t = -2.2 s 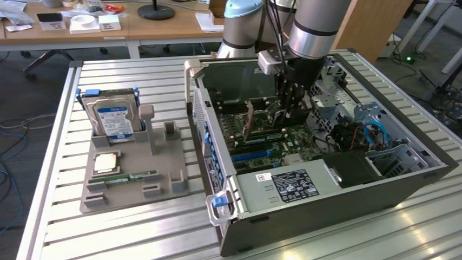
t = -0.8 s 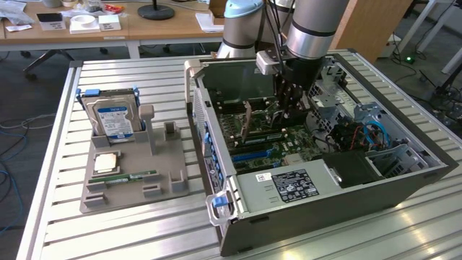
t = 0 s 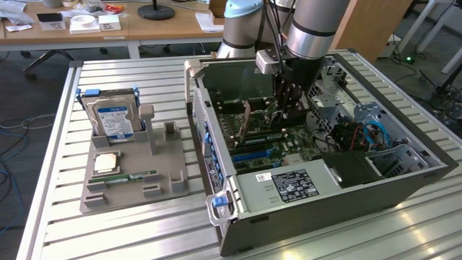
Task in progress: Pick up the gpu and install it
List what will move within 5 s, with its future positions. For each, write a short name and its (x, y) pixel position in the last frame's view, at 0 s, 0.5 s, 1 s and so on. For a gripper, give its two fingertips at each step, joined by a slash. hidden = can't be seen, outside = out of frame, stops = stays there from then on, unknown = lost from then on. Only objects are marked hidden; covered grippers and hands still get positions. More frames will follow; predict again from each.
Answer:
graphics card with metal bracket: (274, 121) (275, 122) (275, 123) (275, 123) (275, 124) (274, 124) (273, 125) (272, 126) (271, 128) (270, 129) (268, 131)
gripper: (277, 117)/(279, 122) (277, 118)/(280, 123) (277, 119)/(280, 124) (277, 119)/(280, 124) (277, 119)/(280, 124) (276, 119)/(278, 125) (276, 120)/(278, 125) (276, 121)/(278, 126) (275, 123)/(278, 128) (273, 125)/(276, 130) (271, 125)/(273, 131)

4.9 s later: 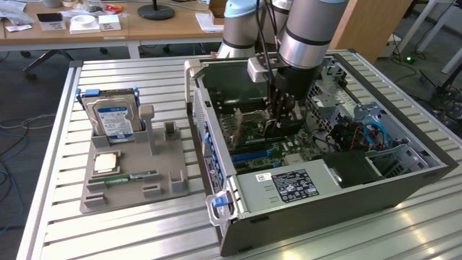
graphics card with metal bracket: (269, 131) (268, 132) (267, 133) (266, 134) (264, 135) (263, 136) (262, 137) (262, 138) stops
gripper: (271, 125)/(274, 131) (270, 126)/(272, 131) (269, 126)/(272, 132) (268, 127)/(271, 133) (267, 128)/(270, 134) (266, 130)/(269, 135) (266, 131)/(268, 137) (265, 132)/(267, 138) stops

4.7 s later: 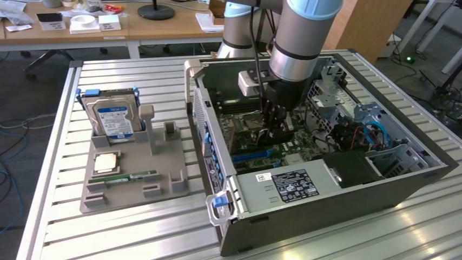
graphics card with metal bracket: (260, 139) (258, 139) (257, 140) (256, 141) (255, 141) (254, 142) (254, 142) stops
gripper: (264, 134)/(266, 139) (262, 134)/(265, 140) (261, 134)/(263, 140) (260, 136)/(262, 141) (259, 136)/(262, 142) (259, 137)/(261, 142) (258, 137)/(260, 143) (257, 137)/(259, 143) stops

